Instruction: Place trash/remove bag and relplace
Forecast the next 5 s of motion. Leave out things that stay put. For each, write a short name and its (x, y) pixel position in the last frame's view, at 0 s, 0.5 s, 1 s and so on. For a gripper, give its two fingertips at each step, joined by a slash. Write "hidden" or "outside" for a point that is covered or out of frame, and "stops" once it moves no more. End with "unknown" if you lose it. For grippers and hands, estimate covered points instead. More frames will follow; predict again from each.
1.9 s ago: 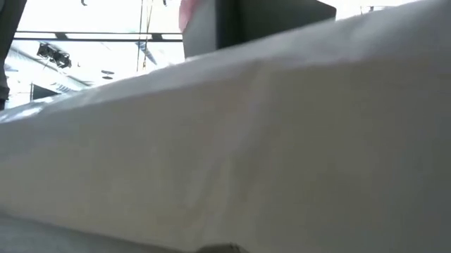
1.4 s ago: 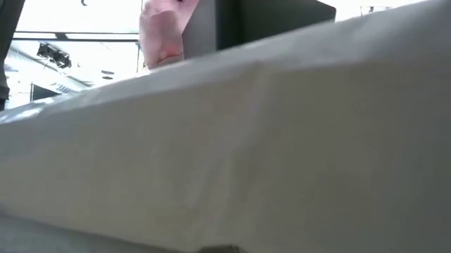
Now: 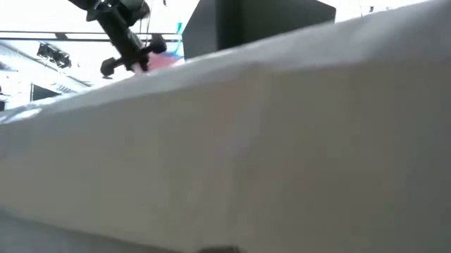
pink filled trash bag: (150, 95) hidden hidden hidden hidden hidden hidden hidden hidden (112, 136) hidden
white plastic trash bag: (240, 151) (240, 151) (240, 151) (240, 151) (240, 151) (240, 151) (240, 151) (240, 151) (240, 151) (242, 161) (240, 156)
left gripper: (144, 72)/(147, 71) (109, 99)/(120, 98) (80, 118)/(99, 115) (69, 98)/(90, 96) (85, 68)/(107, 68) (115, 45)/(131, 46) (146, 26)/(156, 25) (171, 10)/(176, 9) outside (18, 158)/(49, 144) (32, 144)/(63, 136)
right gripper: outside outside outside outside outside outside outside (376, 40)/(398, 36) (352, 47)/(378, 44) (368, 60)/(396, 65) (373, 53)/(402, 69)

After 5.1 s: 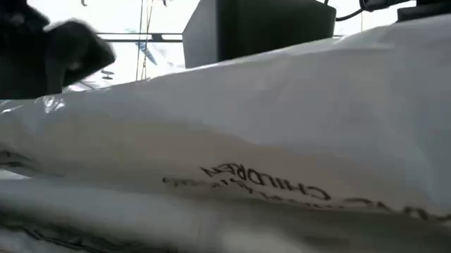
white plastic trash bag: (240, 155) (240, 171) (242, 183) (241, 158) (254, 116) (254, 91) (299, 3) (284, 0) (292, 0) stops
left gripper: (35, 141)/(67, 134) (12, 156)/(38, 149) (54, 179)/(67, 176) (89, 137)/(97, 134) outside outside outside outside outside outside outside
right gripper: (373, 51)/(402, 69) (368, 42)/(403, 64) (369, 39)/(404, 63) outside outside outside outside outside outside outside outside

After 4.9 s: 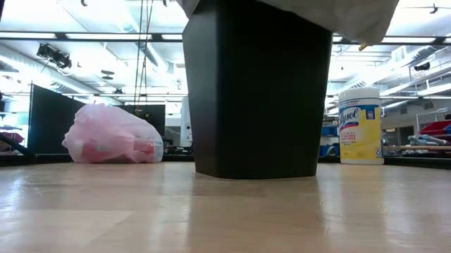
white plastic trash bag: (292, 1) (292, 3) (292, 1) (300, 0) (301, 0) (303, 0) (309, 0) hidden hidden hidden hidden

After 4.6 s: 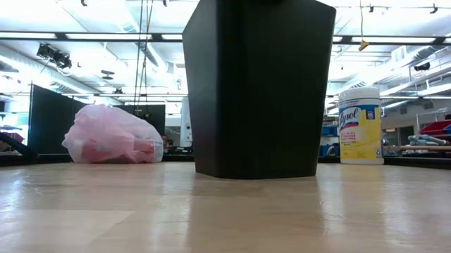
white plastic trash bag: hidden hidden (261, 0) (235, 0) (229, 0) (230, 0) (231, 0) (233, 0) (236, 0) (236, 0) (216, 0)
black trash bin: (259, 86) (259, 86) (259, 86) (267, 85) stops

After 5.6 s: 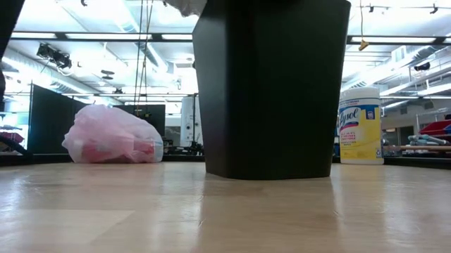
white plastic trash bag: (204, 0) (201, 1) (197, 7) (195, 9) (192, 10) stops

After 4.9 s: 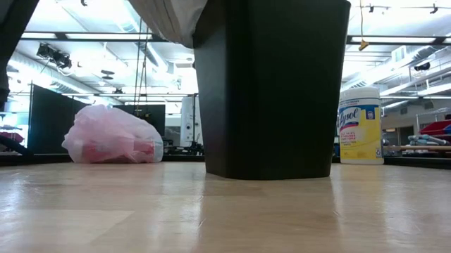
white plastic trash bag: (190, 10) (192, 10) (193, 10) (193, 10) (193, 10) (193, 8) (194, 8) (194, 9) (197, 10) (190, 15) (181, 20)

